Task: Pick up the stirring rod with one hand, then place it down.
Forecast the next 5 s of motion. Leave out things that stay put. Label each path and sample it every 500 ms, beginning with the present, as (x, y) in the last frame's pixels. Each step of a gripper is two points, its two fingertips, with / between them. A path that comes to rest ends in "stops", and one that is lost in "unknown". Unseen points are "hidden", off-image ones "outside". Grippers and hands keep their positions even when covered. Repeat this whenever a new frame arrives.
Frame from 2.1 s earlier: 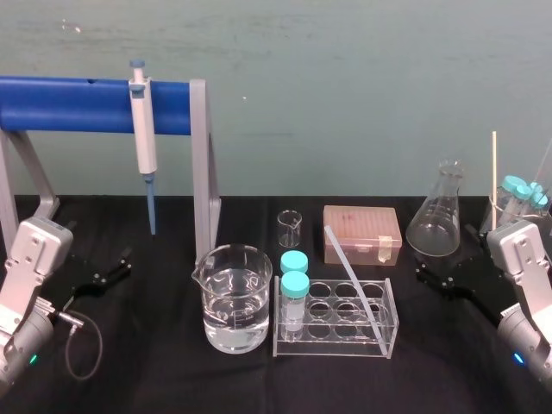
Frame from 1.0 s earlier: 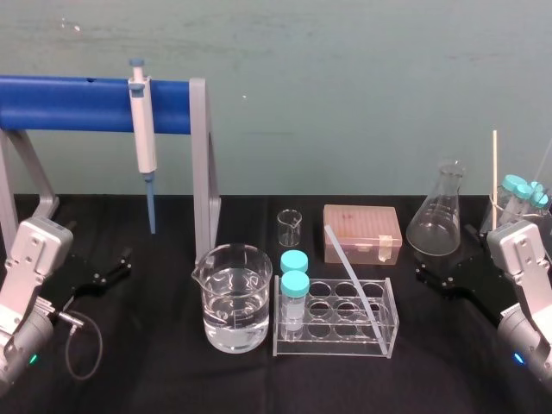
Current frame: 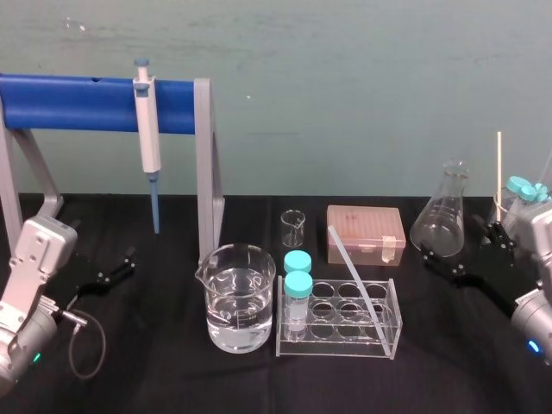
white stirring rod: (358, 290) (358, 290) (358, 290) (358, 290) (358, 290) (358, 290) (359, 289) (362, 288) (362, 274) (375, 258) (398, 201)
robot's right gripper: (420, 239)/(467, 218) (393, 242)/(431, 221) (349, 281)/(379, 248) (321, 281)/(349, 247) (317, 281)/(345, 247) (321, 275)/(341, 252) (331, 267)/(337, 260) (339, 258)/(342, 255) (346, 242)/(349, 239) (360, 236)/(363, 233) (395, 162)/(399, 159)

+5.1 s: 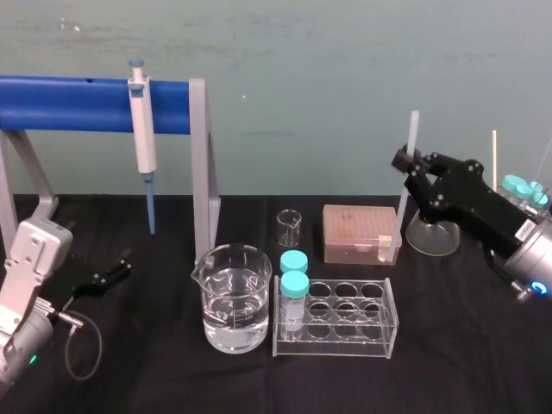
white stirring rod: (403, 186) (404, 178) (401, 181) (399, 184) (400, 186) (403, 187) (403, 189) (403, 191) (400, 203) (391, 232) (388, 245)
robot's right gripper: (399, 153)/(403, 150) (400, 143)/(403, 140) (397, 148)/(401, 145) (395, 150)/(398, 148) (394, 152)/(397, 149) (394, 154)/(397, 151) (394, 156)/(398, 153) (395, 157)/(398, 155) (390, 165)/(393, 162) (378, 209)/(381, 206) (376, 213)/(379, 210)

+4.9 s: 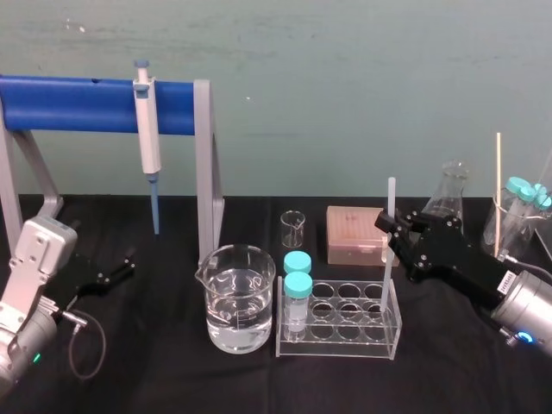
white stirring rod: (389, 245) (382, 250) (376, 268) (373, 281) (369, 284) (364, 287) stops
robot's right gripper: (376, 214)/(379, 211) (369, 219)/(372, 216) (362, 240)/(365, 237) (360, 254)/(363, 251) (359, 258)/(362, 255) (356, 258)/(363, 252) (346, 264)/(368, 244) (387, 227)/(430, 209) (415, 251)/(460, 244) stops

